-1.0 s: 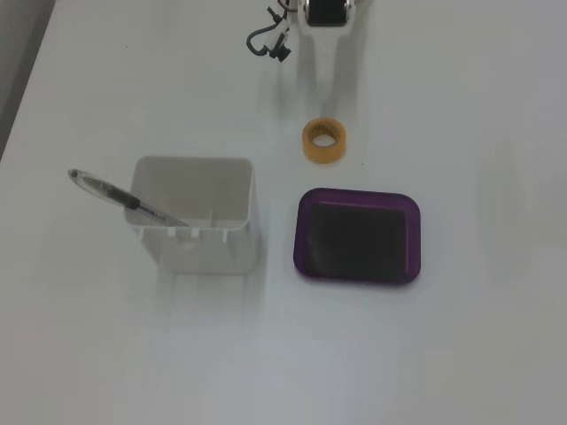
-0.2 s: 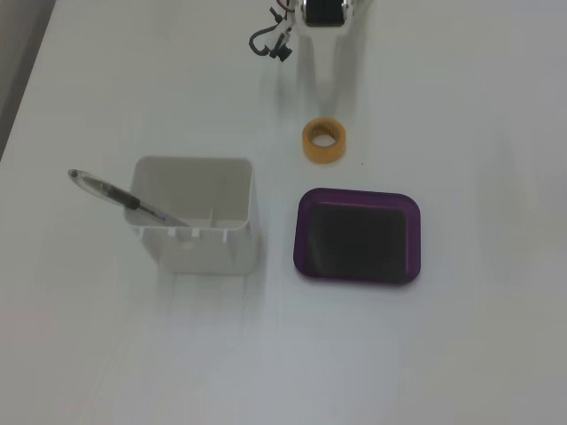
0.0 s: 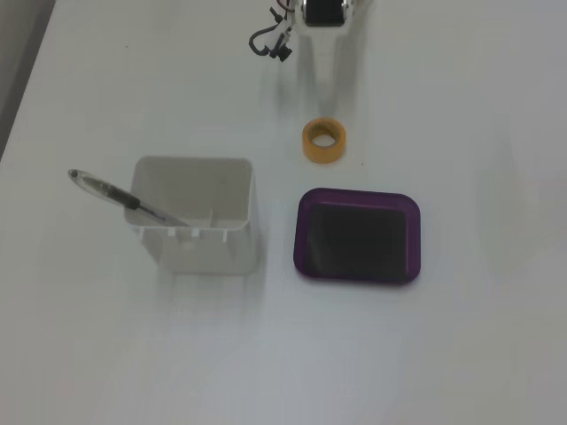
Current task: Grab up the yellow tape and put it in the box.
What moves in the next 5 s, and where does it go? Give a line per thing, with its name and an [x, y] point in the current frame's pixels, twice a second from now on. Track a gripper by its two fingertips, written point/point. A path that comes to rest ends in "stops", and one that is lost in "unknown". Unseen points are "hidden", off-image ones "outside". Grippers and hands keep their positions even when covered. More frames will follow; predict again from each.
yellow tape roll: [324, 140] [324, 140] [324, 140] [324, 140] [324, 140] [324, 140] [324, 140] [324, 140] [338, 129] [357, 127] [382, 168]
gripper: [324, 99]/[324, 99] [324, 99]/[324, 99] [325, 98]/[324, 98] [324, 83]/[324, 83] [360, 85]/[360, 86] [363, 91]/[367, 107] [336, 104]/[337, 121] [330, 106]/[330, 124] [329, 110]/[329, 124] [364, 107]/[365, 108] [374, 168]/[375, 168]

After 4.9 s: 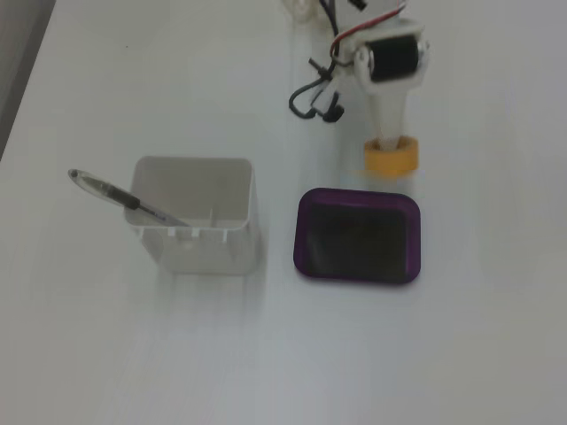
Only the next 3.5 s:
yellow tape roll: [391, 156] [345, 218] [334, 240] stops
gripper: [388, 144]/[388, 144] [343, 205]/[343, 205] [339, 199]/[341, 210] [344, 94]/[347, 100] [335, 41]/[337, 41] [334, 88]/[335, 91] [333, 93]/[333, 93] [333, 93]/[333, 93]

